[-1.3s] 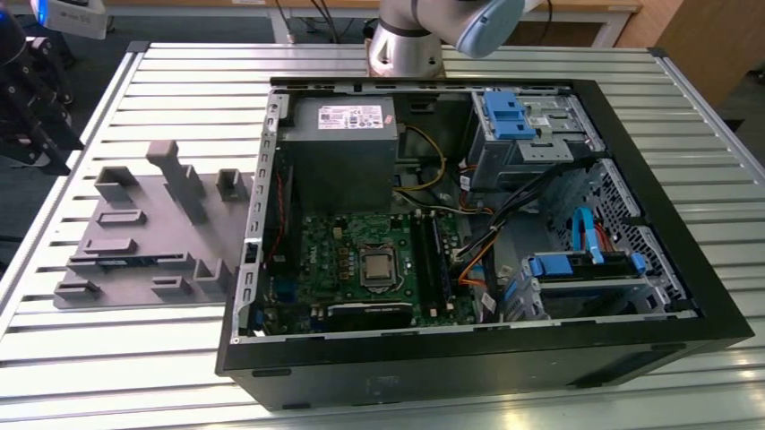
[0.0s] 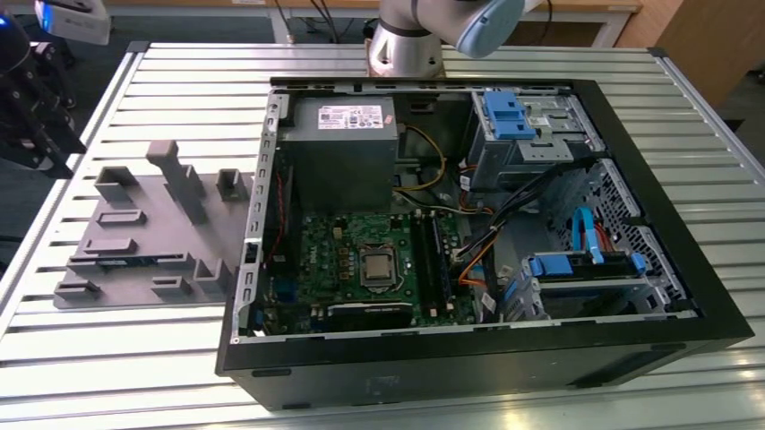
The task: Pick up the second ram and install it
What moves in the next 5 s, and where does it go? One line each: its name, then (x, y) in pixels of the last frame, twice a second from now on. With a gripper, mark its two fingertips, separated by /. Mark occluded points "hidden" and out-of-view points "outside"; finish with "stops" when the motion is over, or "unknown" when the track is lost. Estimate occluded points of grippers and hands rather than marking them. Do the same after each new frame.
gripper: (74, 155)/(61, 178) (75, 157)/(63, 180) (76, 159)/(64, 183) (71, 168)/(59, 191) (69, 170)/(57, 194) (68, 172)/(56, 196) (66, 175)/(54, 198) (64, 177)/(53, 201) (63, 180)/(51, 204) (61, 183)/(49, 206) (59, 185)/(48, 209)

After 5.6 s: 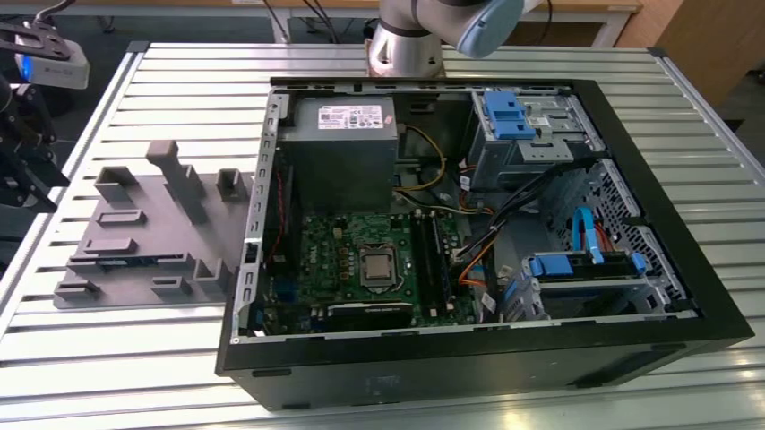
gripper: (57, 188)/(46, 212) (56, 190)/(44, 214) (57, 191)/(46, 215) (57, 191)/(46, 215) (58, 191)/(47, 215) (58, 191)/(47, 215) (61, 192)/(49, 216) (66, 195)/(55, 219) (70, 198)/(59, 222) (74, 201)/(64, 224) (79, 203)/(69, 226)

